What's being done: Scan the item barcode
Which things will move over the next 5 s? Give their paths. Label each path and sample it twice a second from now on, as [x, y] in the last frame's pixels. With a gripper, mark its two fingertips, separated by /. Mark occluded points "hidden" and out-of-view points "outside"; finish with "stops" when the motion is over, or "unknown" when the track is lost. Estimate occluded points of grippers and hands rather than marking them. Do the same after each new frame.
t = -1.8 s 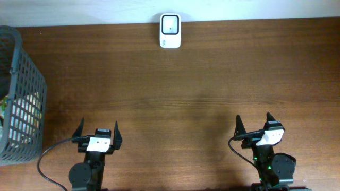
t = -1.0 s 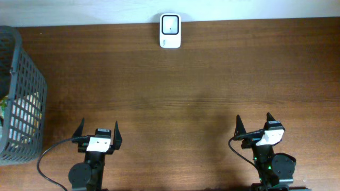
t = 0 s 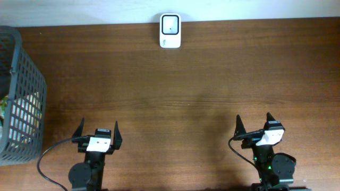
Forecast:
robot's left gripper: [85, 118]/[115, 121] [85, 118]/[115, 121] [85, 118]/[115, 121] [84, 108]/[118, 115] [77, 57]/[111, 71] [44, 50]/[80, 50] outside outside/[7, 115] [21, 137]/[25, 130] outside [55, 52]/[55, 52]

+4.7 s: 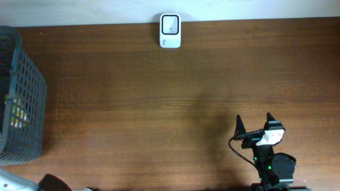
green pouch: [15, 111] [15, 111] [15, 111] [15, 111] [15, 111] [15, 113] [57, 101] [99, 88] [141, 76] [146, 100] [145, 100]
robot's left gripper: outside [109, 58]/[109, 58] [169, 92]/[169, 92] [129, 38]/[155, 44] outside [1, 125]/[20, 107] [22, 126]/[24, 124] outside [132, 93]/[133, 93] [128, 109]/[144, 105] outside

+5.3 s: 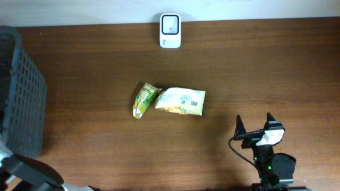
white tube with gold cap: hidden hidden hidden [11, 66] [53, 78] [96, 90] [130, 99] stops
robot's left gripper: outside outside/[3, 139] outside [19, 97]/[19, 97] [107, 106]/[107, 106] [109, 80]/[126, 76] outside outside outside outside [100, 80]/[100, 80]

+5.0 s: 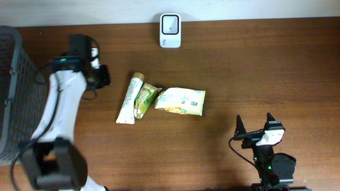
pale yellow snack bag: [181, 101] [190, 103] [194, 103] [195, 103] [195, 103] [195, 103] [201, 96] [208, 89] [211, 87] [214, 84] [209, 86]
green pouch: [145, 100] [158, 101] [164, 102] stops
white tube with gold cap: [130, 99] [144, 101] [150, 103] stops
robot's left gripper: [100, 80]/[100, 80] [132, 97]/[132, 97] [127, 88]/[139, 88] [73, 58]/[91, 53] [48, 51]/[78, 45] stops
robot's right gripper: [239, 115]/[267, 113] [239, 115]/[267, 113] [239, 115]/[267, 113] [234, 116]/[261, 111] [230, 91]/[255, 89] [173, 88]/[187, 84] [175, 122]/[187, 120] [230, 94]/[242, 97] [198, 91]/[198, 91] [199, 96]/[201, 97] [225, 91]/[242, 99]

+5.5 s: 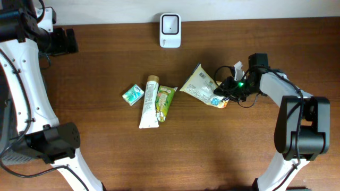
pale yellow snack bag: [203, 89] [203, 71] [201, 70] [194, 49] [187, 29] [184, 10] [209, 9] [270, 51] [286, 86] [280, 86] [280, 86]
robot's right gripper: [215, 92]/[219, 94] [215, 70]/[215, 70] [212, 68]/[212, 68] [190, 13]/[190, 13] [183, 16]/[184, 15] [184, 12]/[184, 12] [191, 11]/[191, 11] [291, 57]/[291, 57] [295, 79]/[305, 93] [220, 75]/[240, 82] [156, 110]/[167, 110]

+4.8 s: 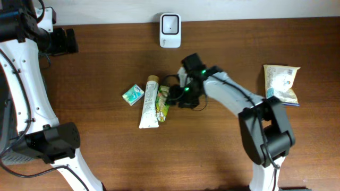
green pouch: [165, 102] [176, 98] [186, 94] [196, 90] [193, 88] [173, 65] [189, 67] hidden [173, 16] [183, 18] [178, 23]
robot's right gripper: [164, 104]/[176, 106] [160, 112]/[163, 112] [201, 95]/[204, 94] [194, 100]/[204, 100] [191, 99]/[192, 99] [174, 80]/[174, 80] [190, 77]/[190, 77] [187, 4]/[187, 4] [187, 21]/[187, 21] [193, 22]/[193, 22] [188, 29]/[188, 29]

